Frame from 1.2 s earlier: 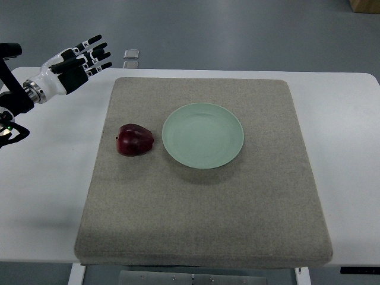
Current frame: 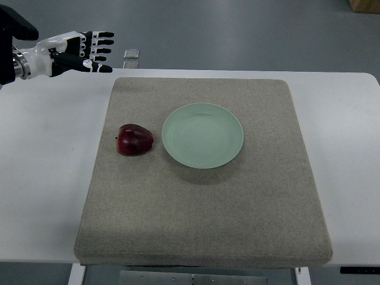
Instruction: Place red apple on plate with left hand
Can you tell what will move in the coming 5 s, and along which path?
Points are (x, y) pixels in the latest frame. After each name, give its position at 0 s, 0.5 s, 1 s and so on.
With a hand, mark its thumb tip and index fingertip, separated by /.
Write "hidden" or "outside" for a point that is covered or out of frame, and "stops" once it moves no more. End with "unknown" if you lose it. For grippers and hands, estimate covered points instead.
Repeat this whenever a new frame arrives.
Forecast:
red apple: (135, 140) (135, 140) (135, 140) (135, 140) (135, 140) (135, 140) (130, 134) (144, 121) (188, 118) (194, 130) (194, 131)
black and white robot hand: (112, 69)/(113, 34) (97, 104)/(116, 59) (104, 132)/(128, 87) (118, 149)/(143, 106) (127, 159)/(153, 119) (125, 161)/(150, 124) (121, 152)/(144, 121) (136, 140)/(157, 108) (180, 137)/(202, 104) (185, 148)/(208, 116) (180, 125)/(198, 84)

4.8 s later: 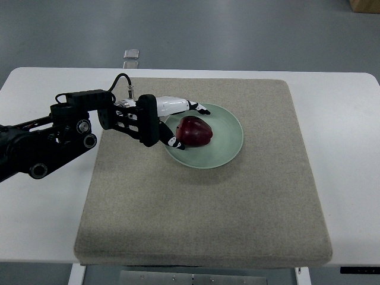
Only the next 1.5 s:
black and white robot hand: (185, 148)/(210, 113) (175, 96)/(183, 49) (130, 45)/(125, 18) (90, 18)/(99, 12)

